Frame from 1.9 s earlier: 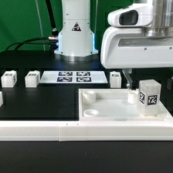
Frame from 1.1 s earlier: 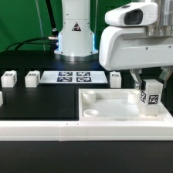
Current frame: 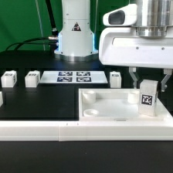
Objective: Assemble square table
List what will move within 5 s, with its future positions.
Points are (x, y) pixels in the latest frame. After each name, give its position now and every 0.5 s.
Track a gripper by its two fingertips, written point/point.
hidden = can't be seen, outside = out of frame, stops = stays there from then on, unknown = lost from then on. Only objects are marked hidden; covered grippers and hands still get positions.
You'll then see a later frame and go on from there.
gripper: (142, 89)/(157, 90) (145, 88)/(157, 91) (144, 87)/(157, 92) (137, 87)/(167, 92) (133, 90)/(167, 91) (133, 91)/(166, 90) (135, 91)/(160, 89) (140, 91)/(155, 90) (141, 90)/(156, 91) (143, 89)/(155, 92) (144, 88)/(152, 92)

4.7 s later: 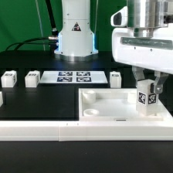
white table leg with tags: (147, 98) (147, 98) (147, 98) (147, 98) (147, 98) (147, 98) (147, 98) (148, 98) (145, 98) (139, 98) (136, 98)
white square tabletop: (119, 107) (119, 107) (118, 106) (118, 106) (118, 106) (118, 106) (118, 106) (119, 106) (116, 106) (111, 105) (108, 104)
gripper: (144, 89)/(154, 92) (144, 88)/(153, 92) (137, 87)/(163, 93) (134, 89)/(166, 92) (132, 90)/(165, 90) (132, 91)/(163, 89) (135, 92)/(159, 89) (140, 91)/(154, 90) (141, 90)/(156, 91) (132, 89)/(147, 92) (128, 85)/(152, 88)

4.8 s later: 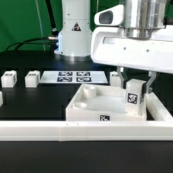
gripper: (129, 89)/(143, 92) (124, 73)/(156, 76) (124, 66)/(157, 68) (117, 69)/(149, 69) (114, 70)/(145, 70) (112, 68)/(141, 68) (110, 67)/(138, 67) (106, 68)/(131, 68) (105, 69)/(128, 69) stops

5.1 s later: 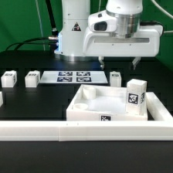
white table leg with tags: (115, 79) (115, 79) (115, 79) (115, 79) (115, 79) (115, 79) (115, 79) (115, 79) (112, 72) (107, 61) (111, 64)
gripper: (107, 69)/(130, 69) (105, 69)/(128, 70) (102, 68)/(125, 70) (101, 71)/(124, 73) (103, 72)/(125, 73) (106, 80)/(128, 81) (110, 80)/(123, 81) (111, 80)/(120, 81) (107, 70)/(118, 71) (102, 58)/(113, 59) (105, 66)/(116, 66)

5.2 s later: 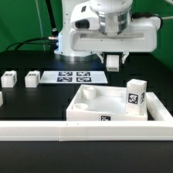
white table leg with tags: (113, 63) (114, 64) (113, 65) (110, 68) (98, 69) (94, 69) (89, 71) (85, 74) (84, 79) (82, 83) (81, 88)
gripper: (107, 63)/(119, 63) (108, 61)/(120, 61) (107, 60)/(120, 60) (103, 63)/(117, 63) (92, 63)/(106, 63) (87, 63)/(102, 63) (79, 64)/(94, 65) (79, 65)/(93, 66) (73, 69)/(87, 70) (73, 76)/(88, 77) (74, 80)/(88, 82)

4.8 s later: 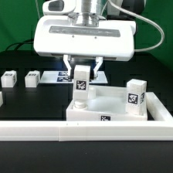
white table leg with tags: (81, 85) (82, 89) (82, 90) (79, 91) stops
gripper: (75, 78)/(89, 79) (75, 83)/(89, 84) (76, 83)/(90, 84) (74, 84)/(88, 86) (66, 84)/(96, 86) (62, 72)/(95, 74) (64, 69)/(97, 71) (59, 77)/(91, 77) (65, 84)/(95, 84) (72, 84)/(88, 84) (73, 84)/(86, 84)

